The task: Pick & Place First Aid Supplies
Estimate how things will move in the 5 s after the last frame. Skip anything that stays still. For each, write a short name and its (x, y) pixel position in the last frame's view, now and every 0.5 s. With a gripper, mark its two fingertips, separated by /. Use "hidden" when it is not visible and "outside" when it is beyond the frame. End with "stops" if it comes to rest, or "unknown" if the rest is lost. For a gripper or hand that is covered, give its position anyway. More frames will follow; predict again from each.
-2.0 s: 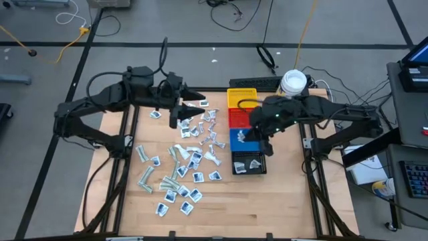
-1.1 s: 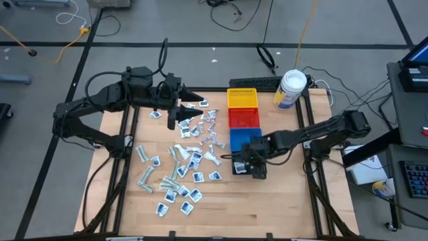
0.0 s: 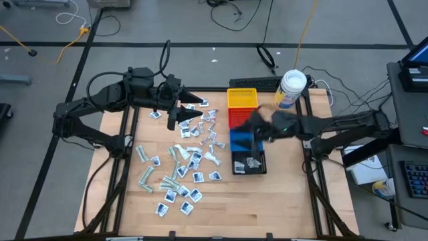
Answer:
small white and blue packet: (185, 133) (185, 133) (185, 133) (185, 133) (185, 133) (185, 133) (185, 134) (185, 134) (186, 124) (187, 113) (200, 102)
robot's left gripper: (203, 101)/(203, 113) (203, 101)/(203, 113) (186, 106)/(193, 112) (162, 116)/(174, 117) (170, 123)/(182, 125) (179, 131)/(189, 131) (178, 135)/(188, 136) (181, 135)/(182, 136) (188, 127)/(189, 127) (189, 114)/(189, 114) (205, 106)/(205, 107)
robot's right gripper: (230, 141)/(231, 131) (227, 116)/(227, 105) (225, 116)/(226, 104) (225, 117)/(226, 104) (225, 119)/(225, 106) (226, 122)/(225, 109) (226, 122)/(225, 109) (226, 122)/(225, 109) (226, 123)/(225, 109) (226, 124)/(226, 112) (224, 113)/(225, 102)

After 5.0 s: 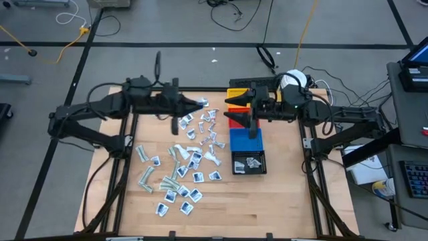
small white and blue packet: (200, 102) (226, 108) (234, 119) (244, 135) (250, 150) (248, 162) (247, 167) stops
robot's left gripper: (205, 106)/(205, 107) (228, 111)/(228, 111) (222, 109)/(223, 115) (199, 102)/(200, 114) (197, 102)/(198, 113) (195, 105)/(196, 116) (195, 105)/(196, 116) (193, 102)/(196, 112) (170, 105)/(180, 105) (165, 111)/(177, 112) (174, 119)/(185, 122)
robot's right gripper: (224, 113)/(225, 102) (224, 113)/(224, 104) (226, 113)/(226, 113) (242, 132)/(242, 132) (246, 154)/(246, 154) (246, 164)/(246, 163) (238, 163)/(238, 154) (229, 130)/(229, 119) stops

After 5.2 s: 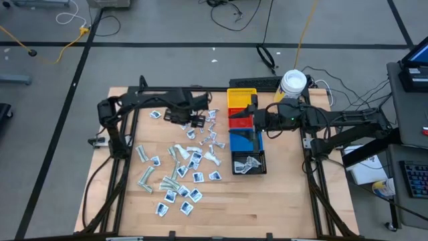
small white and blue packet: (191, 134) (191, 134) hidden hidden (193, 108) (202, 103) (214, 101) (223, 114) (232, 134) (241, 154) (245, 159)
robot's left gripper: (180, 125)/(190, 127) (184, 136)/(194, 137) (188, 136)/(189, 136) (190, 130)/(190, 130) (190, 120)/(190, 120) (202, 104)/(202, 104) (217, 107)/(217, 107) (213, 108)/(214, 110) (202, 104)/(204, 112) (200, 106)/(201, 113) (197, 110)/(199, 117)
robot's right gripper: (229, 131)/(229, 118) (229, 134)/(228, 121) (231, 133)/(230, 119) (231, 132)/(230, 118) (230, 126)/(230, 114) (219, 113)/(221, 101) (216, 108)/(219, 98) (221, 110)/(221, 110) (242, 138)/(242, 138) (242, 153)/(242, 153) (247, 162)/(247, 160)

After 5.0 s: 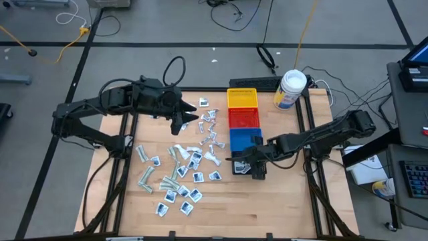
small white and blue packet: hidden hidden hidden (188, 117) (188, 117) (188, 117) hidden (188, 117) (186, 117) (184, 117) (177, 107)
robot's left gripper: (197, 110)/(199, 117) (197, 109)/(199, 116) (197, 108)/(199, 115) (185, 106)/(190, 110) (167, 103)/(174, 106) (169, 98)/(176, 102) (176, 110)/(182, 115) (179, 120)/(184, 124) (180, 123)/(185, 127) (178, 126)/(178, 126) (178, 112)/(179, 112)
robot's right gripper: (247, 162)/(247, 160) (231, 158)/(231, 146) (221, 123)/(223, 110) stops

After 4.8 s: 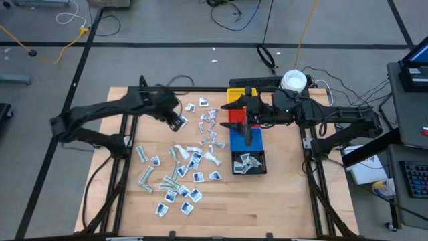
small white and blue packet: hidden (179, 105) (192, 105) (215, 110) (224, 114) (237, 137) (251, 152) (251, 160) (250, 162) stops
robot's left gripper: (178, 118)/(178, 119) (178, 105)/(178, 106) (202, 109)/(202, 110) (226, 116)/(226, 117) (225, 116)/(225, 119) (214, 122)/(213, 130) (212, 121)/(211, 130) stops
robot's right gripper: (220, 123)/(221, 108) (220, 123)/(221, 108) (220, 121)/(221, 107) (220, 120)/(220, 107) (221, 117)/(221, 116) (232, 139)/(232, 139) (253, 156)/(253, 155) (250, 155)/(250, 154) (251, 163)/(251, 161) (236, 163)/(237, 151) (219, 137)/(220, 122)

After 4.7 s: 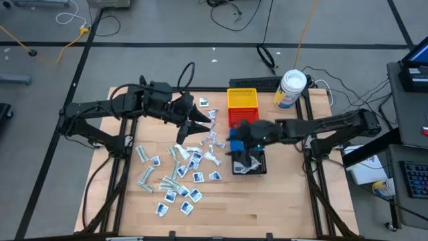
small white and blue packet: hidden (182, 121) (182, 121) (182, 121) (182, 121) (182, 121) (182, 121) (181, 121) (181, 121) (182, 108) (190, 94)
robot's left gripper: (211, 122)/(210, 130) (207, 117)/(208, 123) (184, 98)/(190, 100) (168, 101)/(176, 101) (169, 101)/(176, 103) (174, 113)/(181, 115) (176, 121)/(183, 122) (175, 124)/(182, 126) (179, 123)/(180, 123) (185, 102)/(185, 102) (191, 95)/(191, 95)
robot's right gripper: (225, 154)/(226, 141) (219, 135)/(220, 120) (218, 134)/(219, 119) (219, 137)/(218, 121) (220, 137)/(219, 121) (220, 137)/(219, 121) (220, 137)/(219, 121) (220, 137)/(218, 121) (220, 137)/(218, 121) (220, 135)/(219, 119) (219, 128)/(220, 113)

